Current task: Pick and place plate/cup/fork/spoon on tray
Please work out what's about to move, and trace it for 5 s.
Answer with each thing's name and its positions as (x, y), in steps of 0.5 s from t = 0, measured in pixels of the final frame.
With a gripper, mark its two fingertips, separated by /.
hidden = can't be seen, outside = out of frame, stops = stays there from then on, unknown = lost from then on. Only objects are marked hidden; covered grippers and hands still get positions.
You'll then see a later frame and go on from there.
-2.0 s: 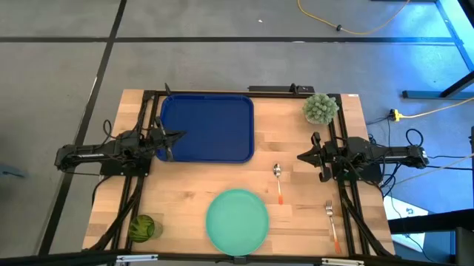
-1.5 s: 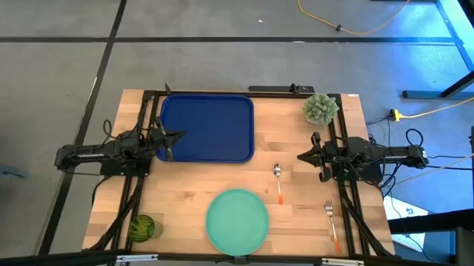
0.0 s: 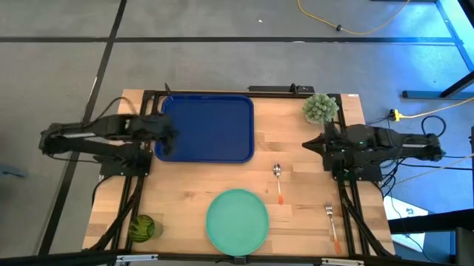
blue tray: (206, 129) (206, 129) (206, 129) (206, 129) (207, 129) (210, 129) (212, 131) (215, 133) (224, 141) (226, 147) (227, 152)
robot's left gripper: (181, 134)/(181, 134) (181, 147)/(181, 147) (181, 145)/(181, 145) (188, 142)/(188, 142) (203, 133)/(203, 133) (208, 138)/(208, 138) (217, 142)/(217, 142) (213, 135)/(213, 135) (223, 143)/(223, 143) (224, 151)/(224, 151) (226, 152)/(226, 152)
robot's right gripper: (301, 146)/(301, 145) (279, 145)/(279, 144) (263, 131)/(263, 130) (257, 124)/(258, 124) stops

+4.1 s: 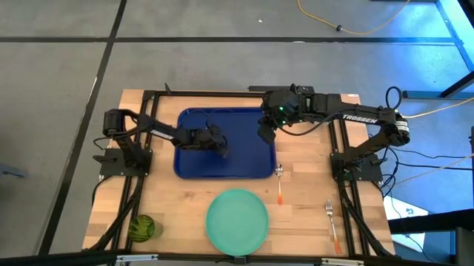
blue tray: (225, 143) (227, 149) (227, 152) stops
robot's left gripper: (223, 145)/(223, 145) (224, 152)/(224, 152) (227, 147)/(227, 147) (213, 138)/(213, 138) stops
robot's right gripper: (258, 122)/(258, 122) (258, 122)/(258, 121) (257, 125)/(258, 124) (258, 136)/(258, 135) (259, 142)/(260, 142) (264, 149)/(265, 148) (268, 153)/(269, 152) (264, 153)/(265, 153) (257, 133)/(258, 132) (263, 139)/(264, 138) (258, 130)/(258, 129)

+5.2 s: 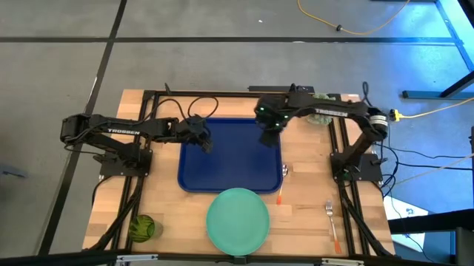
spoon with orange handle: (282, 183) (282, 183) (282, 183) (282, 183) (282, 183) (284, 182) (286, 181) (285, 177) (267, 164) (251, 155) (248, 155)
robot's right gripper: (267, 137)/(267, 136) (285, 149)/(286, 147) (292, 167)/(292, 165) (286, 167)/(286, 165) (286, 167)/(286, 165) (285, 168)/(285, 167) (291, 168)/(291, 168) (290, 158)/(290, 158) (270, 145)/(270, 145) (252, 137)/(252, 137) (249, 139)/(249, 139)

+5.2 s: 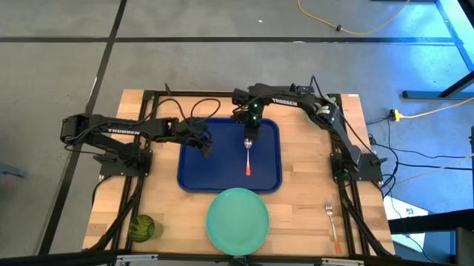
robot's right gripper: (249, 138)/(249, 138) (247, 139)/(247, 139) (247, 138)/(247, 138) (249, 138)/(250, 138) (249, 138)/(249, 137) (249, 138)/(249, 137) (249, 138)/(250, 136) (252, 135)/(252, 133) (269, 138)/(269, 136) (320, 176)/(319, 174) (328, 189)/(327, 187)

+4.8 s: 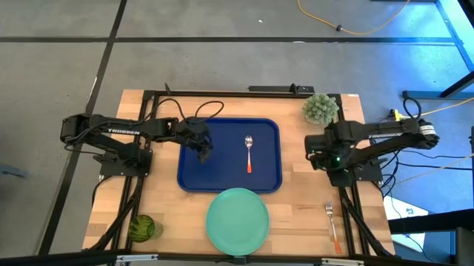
fork with orange handle: (333, 227) (333, 227) (333, 227) (333, 227) (333, 227) (333, 227) (332, 227) (329, 228) (322, 228) (313, 217) (295, 191)
robot's right gripper: (332, 185)/(331, 183) (330, 195)/(329, 193) (327, 198)/(326, 196) (328, 199)/(327, 197) (329, 201)/(328, 199) (328, 202)/(328, 200) (328, 202)/(328, 201) (327, 202)/(327, 202) (322, 205)/(322, 205) (321, 198)/(321, 198) (303, 172)/(303, 172)

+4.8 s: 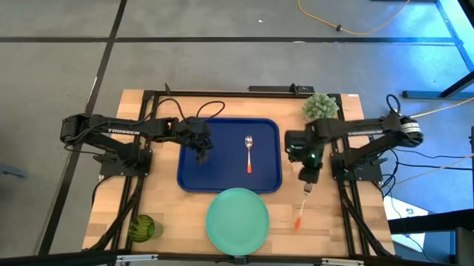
fork with orange handle: (303, 205) (282, 171) (276, 167) (270, 163) (264, 158) (263, 157) (264, 155) stops
robot's right gripper: (308, 184)/(308, 184) (286, 150)/(286, 150) (271, 136)/(271, 136) (269, 136)/(269, 136) (263, 137)/(263, 137) (262, 137)/(262, 137) (261, 135)/(261, 135) (264, 134)/(263, 133) (259, 130)/(259, 130) stops

